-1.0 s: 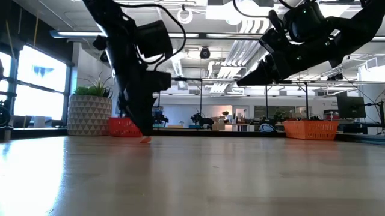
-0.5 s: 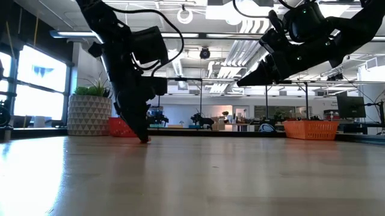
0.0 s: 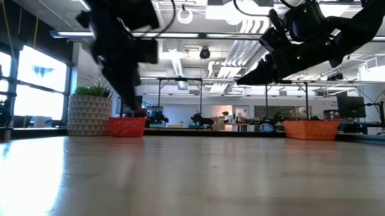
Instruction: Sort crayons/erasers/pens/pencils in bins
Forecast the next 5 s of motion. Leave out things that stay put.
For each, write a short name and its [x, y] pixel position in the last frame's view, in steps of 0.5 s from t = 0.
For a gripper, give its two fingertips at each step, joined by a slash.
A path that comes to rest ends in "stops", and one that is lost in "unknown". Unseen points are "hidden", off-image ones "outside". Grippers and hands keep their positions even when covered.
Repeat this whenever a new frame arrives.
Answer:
robot's left gripper: [147, 113]/[147, 113] outside outside outside outside [101, 47]/[99, 46] [142, 42]/[142, 42] [125, 31]/[125, 31] [114, 30]/[114, 30] [108, 33]/[108, 33] [107, 44]/[107, 44]
robot's right gripper: [237, 83]/[237, 83] [237, 82]/[237, 82] [236, 70]/[236, 70] [237, 69]/[237, 69] [236, 68]/[236, 68] [236, 67]/[236, 67] [237, 64]/[237, 64] [260, 54]/[260, 54] [288, 51]/[288, 51] [293, 58]/[293, 58] [294, 60]/[294, 60]

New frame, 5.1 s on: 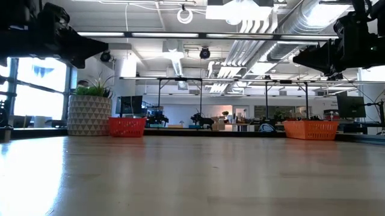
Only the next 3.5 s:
robot's left gripper: [107, 45]/[107, 45] [107, 58]/[107, 58] [106, 67]/[106, 67] stops

